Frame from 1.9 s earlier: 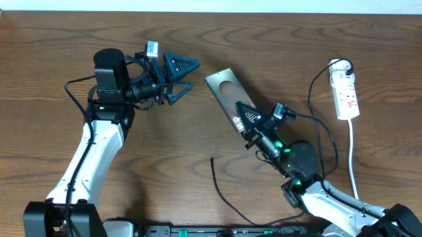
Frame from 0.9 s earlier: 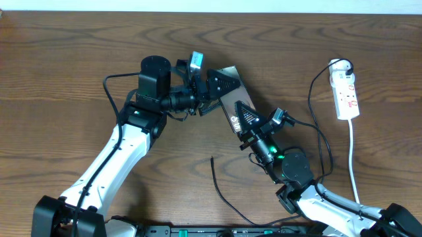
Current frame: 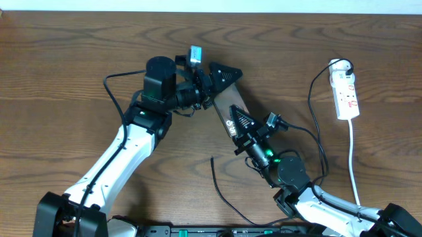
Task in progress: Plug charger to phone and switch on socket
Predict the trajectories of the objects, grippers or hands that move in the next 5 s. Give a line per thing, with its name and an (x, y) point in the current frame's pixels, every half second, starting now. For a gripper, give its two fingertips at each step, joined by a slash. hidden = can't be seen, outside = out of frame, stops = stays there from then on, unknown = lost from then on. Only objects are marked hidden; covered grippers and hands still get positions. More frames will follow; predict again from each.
Galaxy smartphone: (231, 104) (231, 104) (231, 104) (231, 103) (222, 97) (184, 88) (147, 90) (132, 90) (117, 91) (111, 91) (111, 91)
robot's left gripper: (229, 87)/(241, 73) (232, 83)/(238, 76) (233, 82)/(236, 78) (234, 81)/(234, 80) (229, 77)/(229, 77) (179, 65)/(180, 64) (150, 68)/(150, 67) (116, 65)/(116, 65) (106, 67)/(106, 67) stops
robot's right gripper: (231, 108)/(231, 109) (231, 108)/(231, 108) (232, 108)/(231, 108) (232, 108)/(231, 108) (241, 100)/(223, 115) (232, 105)/(225, 114) (209, 102)/(227, 116) (223, 142)/(252, 155) (224, 157)/(252, 164) (207, 166)/(236, 166) (206, 172)/(233, 170)

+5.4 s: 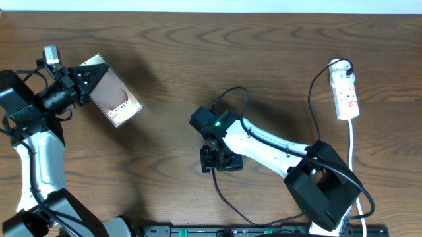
Galaxy smartphone: (111, 91) (111, 91) (111, 91) (111, 91) (111, 91) (111, 91) (111, 91) (111, 92) (111, 93) (116, 92) (119, 91)
black charger cable: (315, 191) (315, 191) (315, 191) (315, 191) (315, 191) (315, 191) (307, 186) (294, 177) (279, 173) (269, 170) (266, 166)
robot's left gripper: (106, 67)/(106, 67) (106, 67)/(106, 67) (106, 67)/(106, 67) (106, 67)/(106, 67) (106, 67)/(106, 67) (106, 67)/(106, 67) (106, 67)/(106, 67) (106, 67)/(106, 67) (108, 69)/(108, 68) (117, 68)/(117, 68) (118, 67)/(118, 67)
robot's right gripper: (208, 170)/(228, 169) (211, 173)/(228, 172) (214, 173)/(225, 172) (211, 169)/(221, 169) (215, 168)/(219, 168) (218, 168)/(218, 168) (217, 150)/(217, 150) (189, 129)/(189, 129) (171, 143)/(171, 143) (156, 147)/(156, 147) (152, 142)/(152, 142)

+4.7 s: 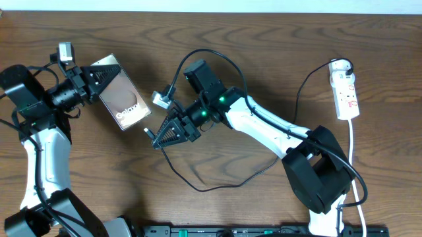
black charger cable: (267, 168) (265, 165) (263, 163) (262, 162) (262, 163) (263, 164) (263, 165) (263, 163) stops
robot's right gripper: (154, 145)/(154, 145) (151, 140)/(151, 140) (148, 137)/(148, 137) (146, 139)/(146, 139) (144, 139)/(144, 139) (147, 139)/(147, 139) (148, 140)/(148, 140) (146, 138)/(146, 138) stops

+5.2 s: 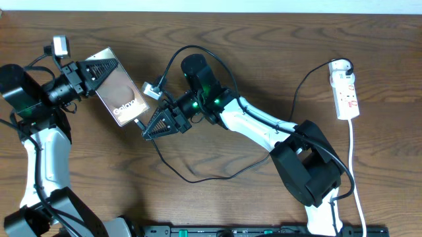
black charger cable: (262, 161) (262, 161) (262, 161) (262, 161) (261, 158) (260, 158) (260, 158) (260, 158) (260, 157) (258, 155) (256, 153)
robot's left gripper: (116, 62)/(116, 62) (114, 61)/(114, 60) (114, 60)/(114, 60) (114, 60)/(114, 60) (114, 60)/(114, 60) (114, 60)/(114, 60) (114, 60)/(114, 60) (114, 60)/(113, 60) (113, 60)/(113, 60) (110, 57)/(110, 57) (109, 56)/(109, 56)
robot's right gripper: (145, 136)/(145, 136) (145, 136)/(145, 136) (144, 136)/(144, 136) (144, 135)/(144, 135) (143, 134)/(143, 134) (143, 134)/(143, 134) (143, 134)/(143, 134) (142, 133)/(142, 133) (142, 132)/(142, 132) (139, 128)/(139, 128) (138, 127)/(138, 127)

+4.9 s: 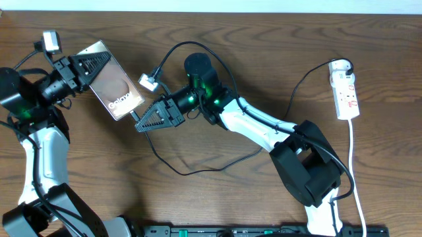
Galaxy smartphone: (111, 80) (113, 79) (116, 83) (107, 84) (107, 84) (113, 84) (119, 84) (140, 99) (161, 113) (166, 121) (168, 126)
black charger cable: (256, 153) (256, 152) (257, 153) (253, 152) (253, 152) (255, 152) (258, 152) (274, 165) (290, 178) (295, 183) (297, 187)
robot's left gripper: (109, 56)/(109, 56) (115, 55)/(115, 54) (119, 58)/(119, 58) (109, 60)/(109, 59) (109, 60)/(109, 60) (109, 60)/(109, 59) (126, 60)/(126, 60) (152, 80)/(152, 79) (156, 100)/(157, 99) (164, 115)/(164, 115) (164, 121)/(164, 120)
robot's right gripper: (138, 127)/(138, 127) (139, 126)/(139, 126) (140, 122)/(138, 116) (142, 111)/(142, 104) (193, 50)/(198, 58) (240, 32)/(250, 51) (254, 77)/(282, 89) (262, 97)/(293, 108) (252, 101)/(284, 110) (246, 105)/(279, 111) (246, 105)/(278, 111)

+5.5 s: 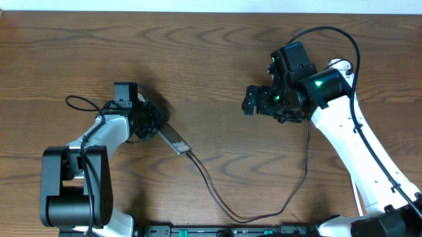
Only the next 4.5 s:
Galaxy smartphone: (169, 132) (175, 134) (178, 134) stops
robot's left gripper: (163, 124)/(166, 119) (163, 129)/(168, 123) (162, 132)/(169, 124) (162, 132)/(169, 124) (153, 129)/(171, 115) (135, 110)/(165, 107) (133, 95)/(166, 97) stops
robot's right gripper: (244, 106)/(277, 112) (244, 106)/(277, 112) (244, 106)/(277, 112) (244, 106)/(277, 112) (244, 106)/(277, 112) (247, 101)/(279, 108) (357, 61)/(386, 84) (371, 76)/(401, 94) (354, 79)/(377, 88) (337, 81)/(358, 87)

